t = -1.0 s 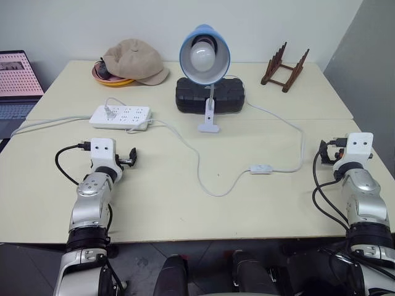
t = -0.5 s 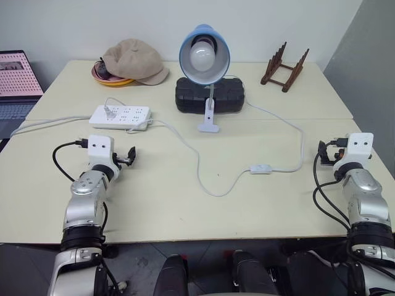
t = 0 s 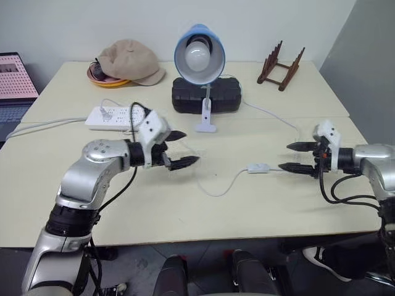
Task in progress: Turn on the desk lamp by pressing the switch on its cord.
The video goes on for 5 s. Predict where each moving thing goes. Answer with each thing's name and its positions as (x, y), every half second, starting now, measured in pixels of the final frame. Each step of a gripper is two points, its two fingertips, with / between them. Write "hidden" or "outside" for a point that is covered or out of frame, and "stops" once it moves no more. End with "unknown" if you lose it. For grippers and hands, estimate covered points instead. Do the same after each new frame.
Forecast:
white inline cord switch: (260, 169) (260, 169) (260, 169) (242, 145) (233, 151) (228, 160) (224, 162) (221, 162) (220, 162) (224, 164) (229, 167)
left gripper: (200, 158)/(187, 135) (212, 180)/(206, 154) (211, 179)/(205, 152) (216, 155)/(203, 144) (214, 152)/(204, 143) (219, 161)/(211, 151) (225, 169)/(218, 159) (222, 167)/(217, 161) (223, 172)/(214, 161) (210, 171)/(201, 155) (195, 171)/(186, 149)
right gripper: (278, 166)/(286, 147) (267, 178)/(268, 158) (262, 174)/(263, 163) (245, 152)/(250, 142) (238, 158)/(239, 146) (234, 166)/(233, 153) (231, 167)/(228, 154) (227, 167)/(224, 154) (226, 166)/(223, 154) (232, 169)/(230, 152) (239, 174)/(237, 151)

